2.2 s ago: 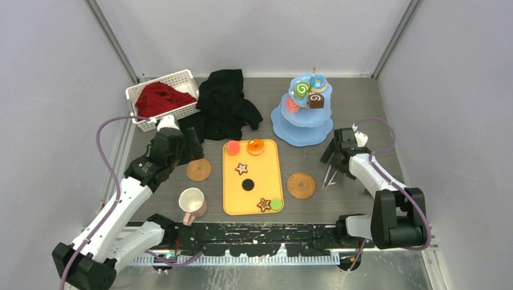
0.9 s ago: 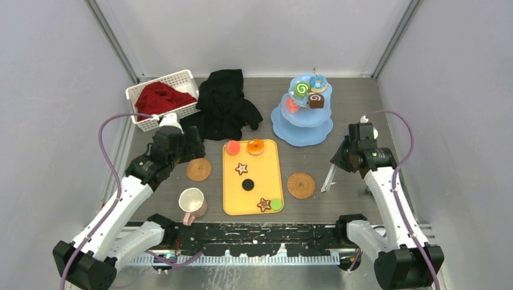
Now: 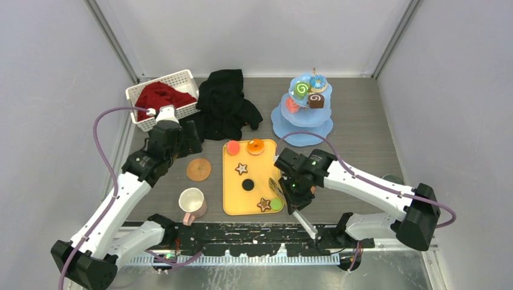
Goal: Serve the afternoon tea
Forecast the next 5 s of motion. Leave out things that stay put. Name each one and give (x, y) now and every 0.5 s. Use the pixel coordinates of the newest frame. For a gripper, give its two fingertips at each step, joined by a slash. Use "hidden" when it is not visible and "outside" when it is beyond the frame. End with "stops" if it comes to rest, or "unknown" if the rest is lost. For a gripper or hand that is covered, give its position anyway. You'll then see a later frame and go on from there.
metal tongs: (292, 207) (297, 215) (299, 220) (292, 219) (276, 211) (268, 204) (278, 218) (287, 221) (291, 209) stops
brown star cookie: (264, 204) (264, 204) (264, 204) (260, 204) (255, 203) (255, 202) (255, 201) (259, 196) (266, 187) (268, 183) (266, 182)
green round cookie: (276, 204) (276, 204) (275, 204) (267, 199) (254, 190) (245, 183) stops
black round cookie: (248, 184) (248, 184) (248, 184) (248, 184) (245, 182) (235, 175) stops
robot's left gripper: (174, 146)/(199, 141) (174, 146)/(198, 140) (176, 147)/(201, 141) (175, 149)/(199, 143) (174, 149)/(199, 143) (177, 153)/(201, 147) (180, 153)/(203, 148) (184, 154)/(207, 147) (186, 152)/(209, 146) (187, 148)/(210, 141) (187, 148)/(210, 142)
robot's right gripper: (291, 212)/(295, 211) (297, 221)/(301, 219) (302, 228)/(306, 226) (297, 228)/(300, 225) (278, 219)/(282, 217) (269, 214)/(273, 211) (282, 233)/(286, 230) (286, 215)/(290, 213) (283, 196)/(287, 194) (290, 213)/(296, 211) (289, 215)/(298, 211)

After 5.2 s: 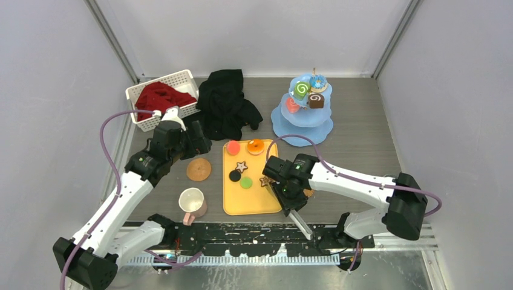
metal tongs: (287, 208) (285, 203) (284, 199) (277, 191) (280, 198) (285, 205) (283, 204) (282, 200) (281, 196) stops
brown star cookie: (265, 181) (263, 178) (262, 175) (255, 165) (255, 167) (257, 170) (257, 170) (258, 169) stops
robot's right gripper: (287, 215)/(294, 211) (283, 209)/(289, 206) (283, 202)/(290, 199) (281, 195)/(288, 192) (276, 203)/(281, 200) (285, 210)/(289, 208) (283, 211)/(290, 207) (278, 208)/(288, 203) (279, 203)/(289, 198) (279, 199)/(289, 194) (278, 196)/(287, 193)

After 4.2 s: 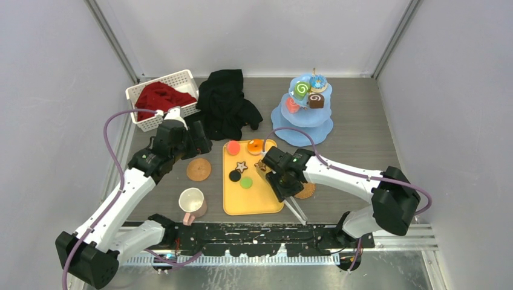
metal tongs: (281, 195) (279, 196) (278, 197) (278, 197) (278, 196) (279, 193) (284, 183) (285, 184) (281, 194) stops
brown star cookie: (260, 166) (260, 166) (260, 166) (260, 166) (259, 166) (259, 165) (265, 158) (268, 159) (264, 167) (263, 171) (263, 172)
robot's right gripper: (281, 201)/(291, 195) (276, 197)/(287, 192) (276, 197)/(288, 192) (274, 206)/(292, 197) (274, 205)/(287, 198) (280, 202)/(288, 198) (282, 180)/(290, 176) (288, 178)/(297, 175) (280, 201)/(287, 198) (281, 201)/(289, 198) (283, 202)/(292, 198)

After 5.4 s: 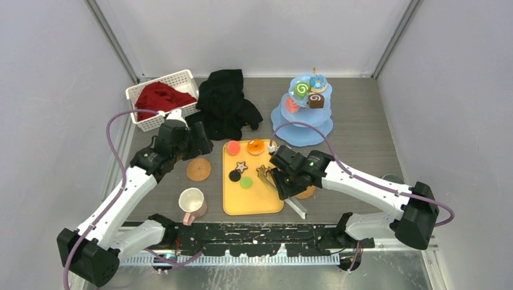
metal tongs: (282, 193) (282, 191) (282, 197) (281, 199) (281, 199) (279, 198) (280, 191) (286, 177) (293, 163) (292, 157) (290, 155)
brown star cookie: (262, 171) (263, 167) (262, 166) (262, 166) (262, 165) (263, 163) (262, 160) (272, 146) (282, 132) (283, 125) (283, 123)
robot's right gripper: (281, 197)/(290, 193) (278, 195)/(289, 189) (274, 194)/(287, 187) (277, 204)/(295, 195) (273, 208)/(289, 201) (278, 203)/(286, 200) (278, 196)/(286, 192) (281, 187)/(289, 183) (290, 166)/(299, 164) (289, 158)/(297, 156) (286, 155)/(294, 154)

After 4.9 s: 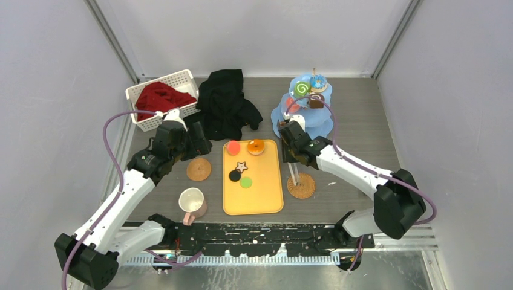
metal tongs: (290, 156) (289, 154) (290, 156) (294, 161) (300, 169) (307, 178) (328, 170) (339, 157) stops
robot's right gripper: (286, 156)/(294, 155) (286, 152)/(294, 152) (287, 158)/(294, 157) (291, 162)/(296, 161) (290, 174)/(295, 173) (298, 175)/(303, 174) (328, 177)/(333, 178) (341, 150)/(345, 152) (340, 155)/(347, 158) (332, 151)/(350, 159) (334, 147)/(349, 155)

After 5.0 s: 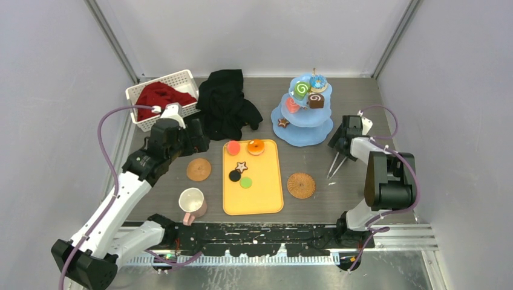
metal tongs: (338, 159) (338, 159) (338, 159) (339, 160) (329, 167) (303, 183) (283, 188) (274, 180) (270, 171) (272, 166) (276, 163)
robot's right gripper: (334, 147)/(349, 156) (334, 153)/(348, 162) (334, 154)/(348, 162) (340, 159)/(341, 160) (325, 171)/(328, 173) (295, 200)/(299, 200) (279, 193)/(282, 193) (269, 184)/(275, 187) (267, 173)/(273, 177) (271, 169)/(277, 174) (273, 165)/(278, 170)

